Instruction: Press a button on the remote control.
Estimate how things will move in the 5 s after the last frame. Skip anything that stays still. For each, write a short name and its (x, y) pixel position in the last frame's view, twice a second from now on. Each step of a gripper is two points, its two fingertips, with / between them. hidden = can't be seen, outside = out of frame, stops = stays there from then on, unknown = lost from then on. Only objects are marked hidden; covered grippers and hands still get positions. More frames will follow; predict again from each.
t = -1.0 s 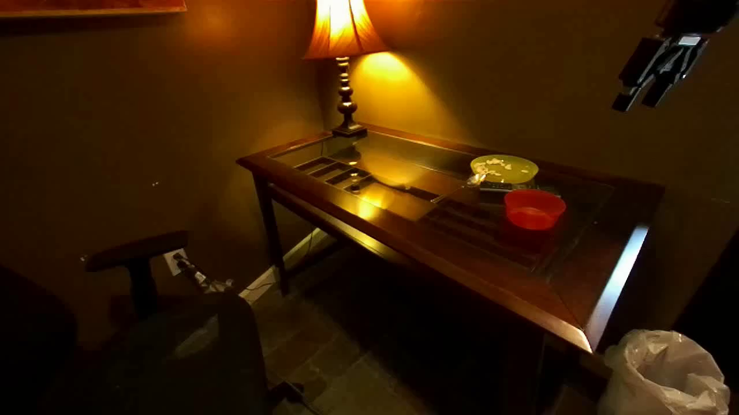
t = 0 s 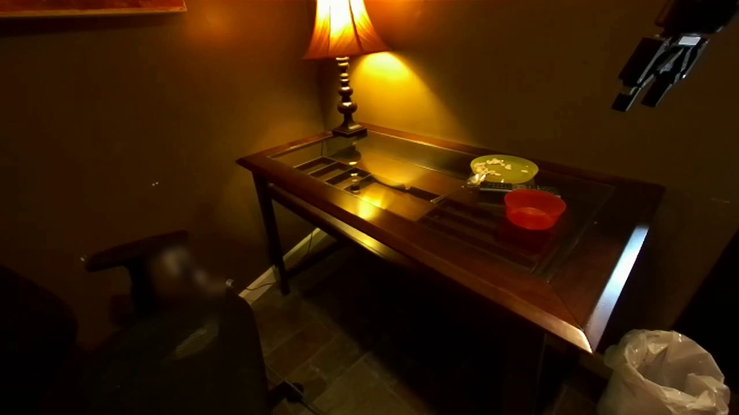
gripper: (647, 105)/(620, 110) (639, 111)/(622, 114) (613, 130)/(611, 131) (597, 171)/(597, 171) (595, 168)/(594, 168) (576, 183)/(576, 183) (574, 193)/(574, 193) (569, 193)/(569, 193) (563, 195)/(563, 195) stops

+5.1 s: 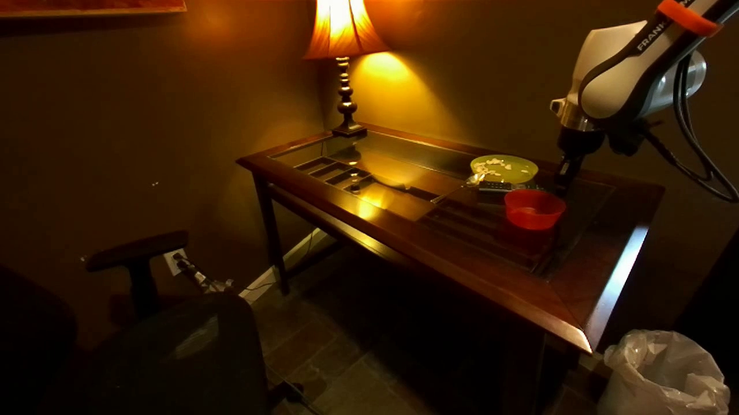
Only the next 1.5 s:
gripper: (560, 196)/(560, 196) (560, 195)/(560, 195) (568, 173)/(568, 173) (575, 150)/(572, 154)

